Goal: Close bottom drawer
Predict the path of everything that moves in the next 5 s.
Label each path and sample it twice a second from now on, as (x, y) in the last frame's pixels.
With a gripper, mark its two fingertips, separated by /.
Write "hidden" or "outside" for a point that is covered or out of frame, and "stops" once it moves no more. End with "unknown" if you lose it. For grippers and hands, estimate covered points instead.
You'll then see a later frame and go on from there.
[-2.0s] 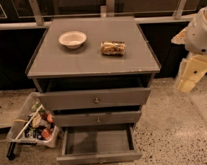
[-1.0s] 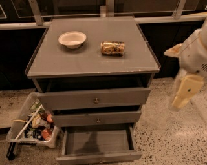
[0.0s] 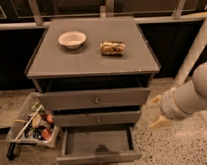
robot gripper: (148, 104)/(149, 127) (148, 111)/(149, 120) (142, 120)/(142, 124) (133, 129)/(133, 132) (127, 136)/(128, 138) (126, 138)/(127, 140) (125, 139)/(126, 141) (126, 141)/(126, 143) (125, 142)/(125, 144) (123, 144)/(124, 146) (123, 149)/(123, 150)

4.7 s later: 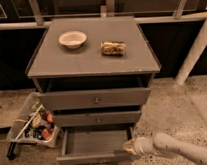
gray wooden drawer with brass knob: (99, 144) (99, 144) (99, 144) (99, 144) (99, 144) (99, 144) (99, 144) (99, 141) (99, 134) (99, 131) (99, 129)
robot gripper: (123, 146)/(123, 148) (122, 150)/(123, 152) (121, 154)/(121, 156) (119, 157)/(119, 159) (118, 159)/(118, 161) (117, 159)/(117, 161) (118, 157)/(118, 163) (119, 153)/(118, 164) (118, 144)/(113, 164) (115, 142)/(113, 150) (114, 139)/(113, 143)

